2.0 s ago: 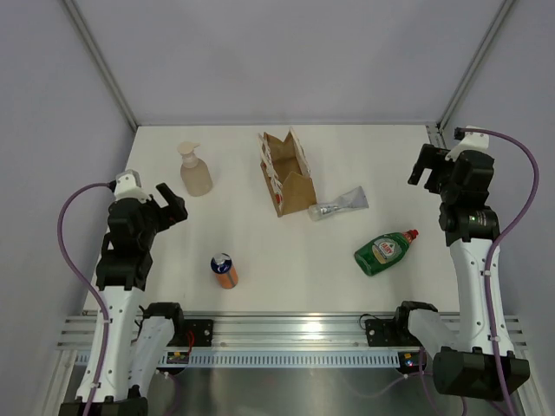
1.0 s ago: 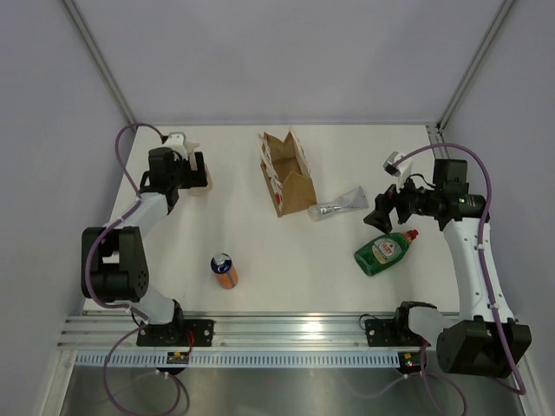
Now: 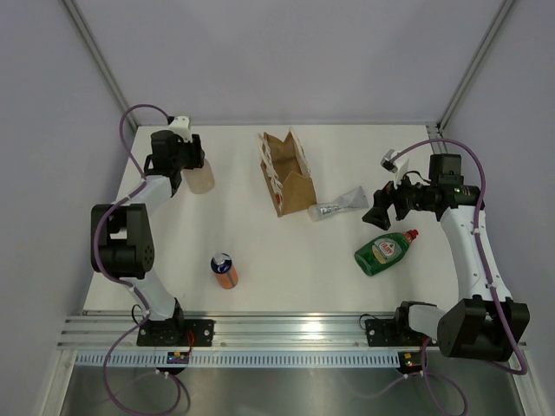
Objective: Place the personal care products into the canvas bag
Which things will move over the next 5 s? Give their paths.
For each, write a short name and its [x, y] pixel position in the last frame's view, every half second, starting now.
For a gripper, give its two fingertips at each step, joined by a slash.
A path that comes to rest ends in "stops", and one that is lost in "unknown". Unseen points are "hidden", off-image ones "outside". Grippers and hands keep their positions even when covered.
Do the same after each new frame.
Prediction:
beige pump bottle: [197, 171] [214, 172] [235, 155] [254, 134] [271, 140] [280, 143] [279, 151] [279, 154] [279, 158] [279, 156] [277, 148]
robot's left gripper: [191, 152]/[203, 153] [204, 151]/[216, 150] [226, 136]/[238, 136] [263, 90]/[276, 90] [268, 110]/[280, 112] [277, 115]/[289, 117] [277, 123]/[288, 125] [277, 129]/[289, 131] [278, 137]/[289, 138] [277, 136]/[289, 137] [274, 119]/[285, 122]
robot's right gripper: [363, 218]/[379, 199] [362, 218]/[379, 200] [363, 218]/[379, 200] [363, 217]/[380, 200] [364, 221]/[381, 203] [362, 220]/[379, 203] [350, 216]/[364, 201] [306, 161]/[326, 158] [292, 163]/[307, 163] [298, 165]/[300, 165] [301, 167]/[303, 167]

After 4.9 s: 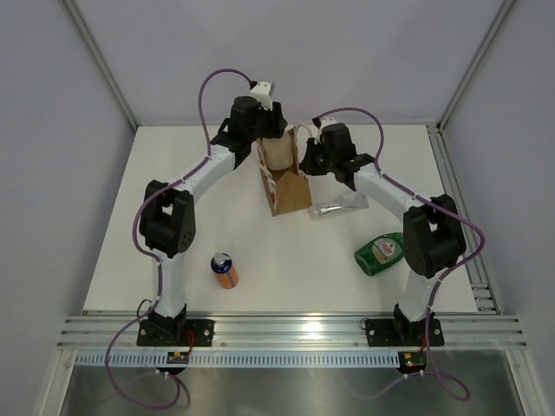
beige pump bottle: [277, 146] [278, 157] [281, 165] stops
silver tube: [340, 205] [340, 205] [340, 205] [340, 205] [340, 205] [340, 205] [337, 206] [326, 212] [300, 185] [266, 134] [260, 124]
robot's left gripper: [274, 120]/[285, 122] [277, 130]/[288, 132] [274, 120]/[296, 125] [253, 98]/[282, 105] [190, 166]/[223, 168] [172, 217]/[203, 212] [169, 222]/[200, 215] [171, 224]/[202, 216] [173, 224]/[203, 217] [170, 230]/[199, 222] [164, 236]/[194, 226]
robot's right gripper: [301, 167]/[303, 167] [296, 172]/[302, 171] [293, 179]/[312, 166] [324, 210]/[324, 182] [337, 221]/[332, 195] [330, 222]/[324, 198] [327, 216]/[324, 207] [320, 222]/[318, 212] [290, 177]/[289, 169] [249, 111]/[251, 108] [254, 118]/[257, 114]

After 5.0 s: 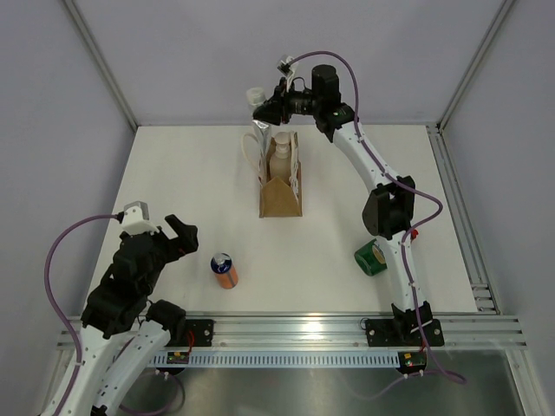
silver tube: [260, 124] [264, 130] [264, 148] [266, 159] [266, 159] [266, 159] [266, 159] [266, 159] [266, 159] [266, 159] hidden
orange bottle with blue top: [225, 271] [225, 271] [225, 271] [225, 271] [225, 271] [225, 271] [225, 271] [230, 267] [241, 232] [256, 160] [263, 159]
robot's left gripper: [164, 236]/[194, 226] [165, 237]/[194, 227] [173, 236]/[202, 229] [188, 240]/[215, 237] [193, 249]/[220, 246] [200, 256]/[226, 251] [210, 266]/[241, 261] [222, 261]/[240, 260] [230, 234]/[249, 235] [238, 138]/[258, 135] [252, 153]/[270, 154]
robot's right gripper: [254, 117]/[257, 112] [257, 122]/[260, 117] [255, 137]/[261, 126] [258, 133]/[268, 115] [302, 158]/[310, 133] [314, 199]/[321, 179] [318, 200]/[325, 181] [322, 202]/[329, 185] [328, 205]/[334, 188] [336, 209]/[343, 192] [343, 214]/[351, 196]

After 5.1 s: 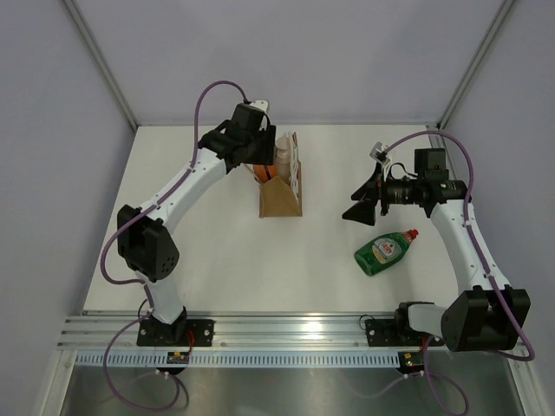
green dish soap bottle: [384, 252] [384, 252] [384, 252] [384, 252] [384, 247] [381, 236] [365, 221] [343, 197] [283, 148] [263, 137] [266, 153]
robot's left gripper: [253, 156]/[271, 157] [259, 157]/[275, 161] [255, 151]/[282, 157] [215, 137]/[249, 144] [207, 214]/[235, 218] [229, 220]/[252, 223] [244, 223]/[264, 228] [250, 223]/[271, 228] [235, 222]/[257, 227] [218, 238]/[240, 240] [218, 241]/[241, 243]
robot's right gripper: [343, 215]/[351, 197] [345, 223]/[353, 204] [364, 257]/[362, 227] [392, 275]/[380, 247] [391, 259]/[381, 233] [383, 240]/[380, 231] [362, 238]/[364, 231] [337, 204]/[340, 199] [265, 141]/[268, 133] [257, 141]/[264, 135] [261, 156]/[266, 149]

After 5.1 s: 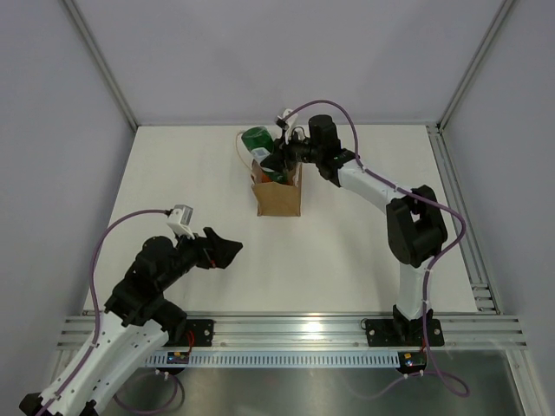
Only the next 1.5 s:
green dish soap bottle: [267, 157] [270, 168] [271, 175] [270, 176]
robot's left gripper: [218, 241]/[241, 243] [220, 241]/[243, 243] [220, 242]/[243, 244] [199, 229]/[226, 230]
robot's right gripper: [261, 163]/[266, 156] [265, 172]/[272, 157] [266, 166]/[271, 143] [354, 151]/[384, 143]

